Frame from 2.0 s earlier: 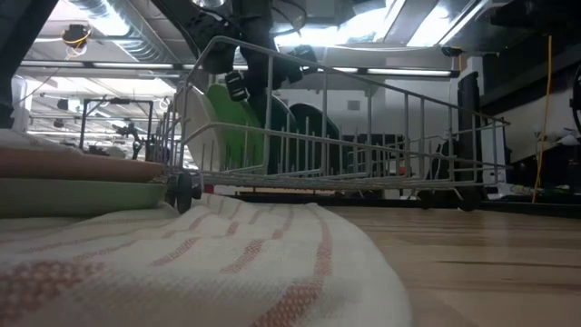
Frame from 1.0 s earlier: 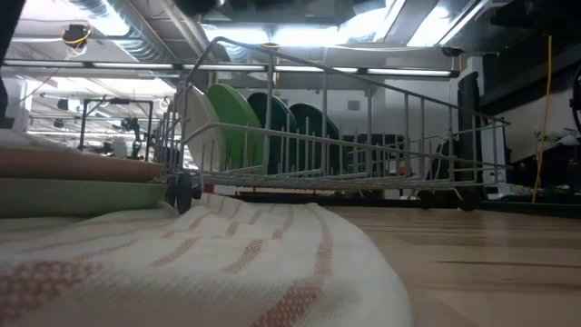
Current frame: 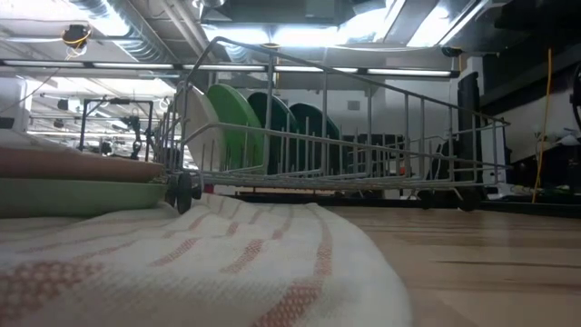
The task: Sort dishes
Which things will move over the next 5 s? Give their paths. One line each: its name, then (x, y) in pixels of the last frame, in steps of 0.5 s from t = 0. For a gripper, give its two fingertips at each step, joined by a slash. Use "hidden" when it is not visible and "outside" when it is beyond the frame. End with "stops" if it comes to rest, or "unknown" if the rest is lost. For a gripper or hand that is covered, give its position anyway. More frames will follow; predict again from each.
salmon pink plate: (60, 165) (60, 165) (60, 165) (60, 165) (60, 165) (60, 165) (59, 165) (48, 154) (44, 150) (48, 155) (53, 160)
pale green plate: (60, 197) (60, 197) (60, 197) (60, 197) (60, 197) (60, 197) (60, 197) (48, 191) (41, 188) (41, 192) (41, 196)
left gripper: outside outside (150, 97)/(153, 94) (129, 107)/(132, 104) (109, 117)/(112, 115) (85, 122)/(89, 120) (61, 149)/(66, 147) (47, 173)/(52, 171) (46, 171)/(52, 169) (51, 160)/(56, 158) (56, 149)/(60, 147)

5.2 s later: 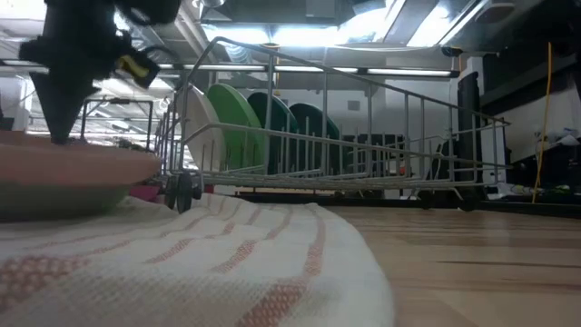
salmon pink plate: (54, 163) (55, 172) (60, 183) (61, 188) (55, 191) (53, 193) (54, 193) (68, 193) (76, 171) (77, 145) hidden
left gripper: (58, 144)/(62, 143) (53, 129)/(58, 128) (51, 130)/(57, 129) (46, 137)/(51, 136) (32, 144)/(39, 143) (27, 145)/(34, 144) (26, 142)/(34, 141) (48, 133)/(58, 132) (68, 105)/(78, 104) (78, 75)/(88, 74) outside
right gripper: outside outside outside (391, 73)/(402, 114) (242, 79)/(271, 132) (179, 108)/(217, 164) (172, 154)/(214, 207) (172, 170)/(210, 214) (184, 176)/(206, 207) (197, 179)/(202, 200) outside

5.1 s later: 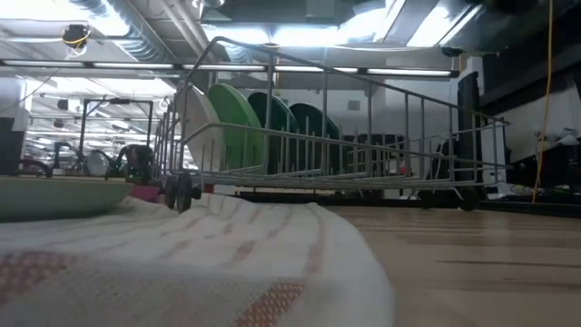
salmon pink plate: hidden hidden hidden (367, 28) (349, 11) (333, 8) (322, 14) (310, 30) (341, 24) (383, 39) (395, 75)
left gripper: outside outside outside outside outside (297, 9)/(295, 1) (298, 8)/(296, 1) (302, 4)/(300, 0) outside outside (373, 46)/(377, 42)
right gripper: outside outside outside (412, 15)/(415, 21) (399, 0)/(405, 3) (385, 0)/(391, 3) (379, 0)/(386, 4) outside outside outside outside

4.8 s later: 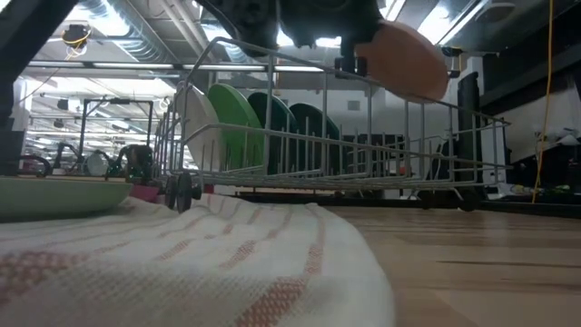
salmon pink plate: (401, 62) (387, 95) (382, 96) (388, 110) (394, 123) (399, 133) (403, 139) stops
left gripper: (378, 35)/(381, 31) (365, 63)/(369, 59) (362, 64)/(367, 60) (370, 77)/(375, 73) (377, 88)/(383, 84) (379, 98)/(394, 85) (378, 105)/(411, 76) (384, 95)/(434, 60) outside outside (120, 79)/(125, 78)
right gripper: outside outside outside outside outside outside outside outside outside (462, 65)/(466, 68) (454, 77)/(459, 81)

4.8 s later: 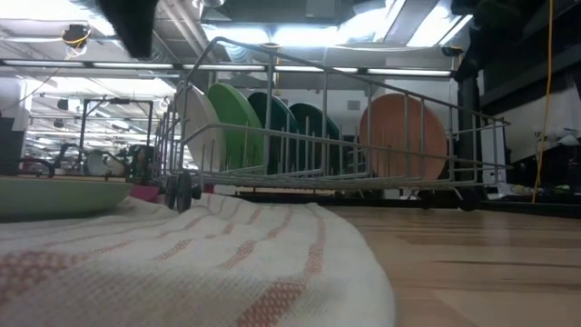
magenta plate: (98, 192) (98, 192) (98, 192) (98, 192) (97, 192) (96, 193) (92, 186) (81, 174) (74, 152) (86, 92) (163, 2)
left gripper: (141, 59)/(146, 57) (88, 110)/(93, 109) (98, 155)/(109, 153) (111, 186)/(125, 182) (113, 193)/(126, 186) (116, 195)/(125, 190) (123, 184)/(126, 179) (120, 160)/(121, 153) (93, 112)/(90, 104) (93, 17)/(85, 13) outside
right gripper: (455, 77)/(459, 81) (453, 77)/(458, 81) (448, 74)/(452, 77) (440, 69)/(445, 73) stops

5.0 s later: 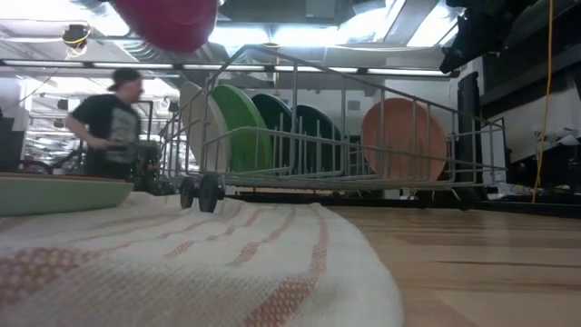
magenta plate: (163, 2) (243, 7) (343, 15) (359, 42) (370, 69) (366, 93) (371, 104) (377, 115) (379, 124) (371, 126) (364, 129)
left gripper: outside outside outside outside (355, 27)/(361, 24) (354, 53)/(359, 49) (357, 65)/(363, 61) (360, 78)/(367, 73) (362, 89)/(368, 84) (353, 94)/(361, 89) (344, 98)/(353, 91)

